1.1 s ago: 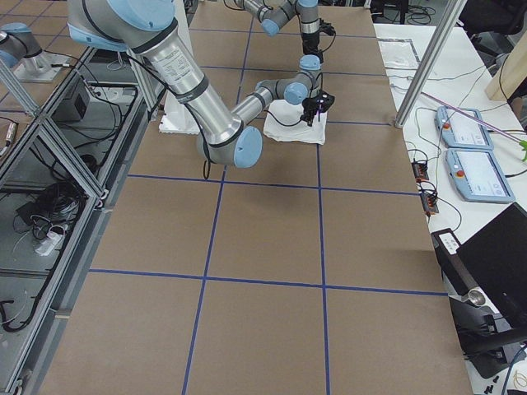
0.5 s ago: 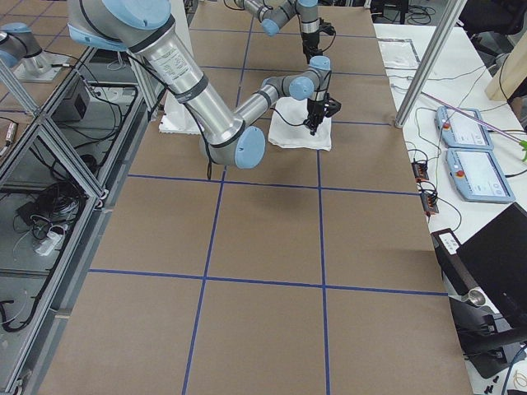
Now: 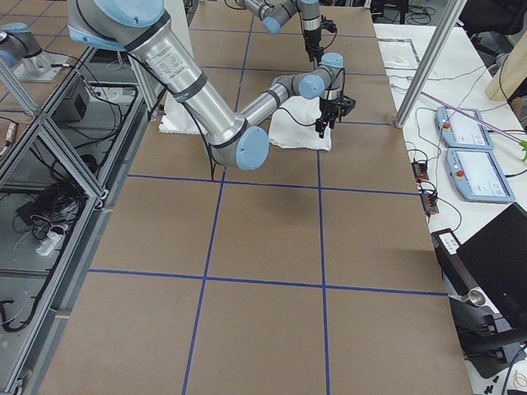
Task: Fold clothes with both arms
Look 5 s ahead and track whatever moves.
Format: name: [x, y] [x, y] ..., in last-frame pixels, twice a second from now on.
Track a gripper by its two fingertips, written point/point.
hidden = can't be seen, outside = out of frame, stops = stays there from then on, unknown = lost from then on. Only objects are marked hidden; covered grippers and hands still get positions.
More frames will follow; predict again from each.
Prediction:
robot's left gripper: [312, 62]/[319, 69] [324, 40]/[329, 48] [330, 7]/[330, 15] outside outside outside outside outside/[296, 0] stops
robot's right gripper: [330, 129]/[322, 138] [358, 148]/[355, 164] [351, 203]/[355, 227] [310, 252]/[318, 282] [287, 263]/[293, 293] [286, 263]/[291, 293] [288, 260]/[291, 291] [285, 259]/[288, 289] [283, 255]/[283, 285] stops

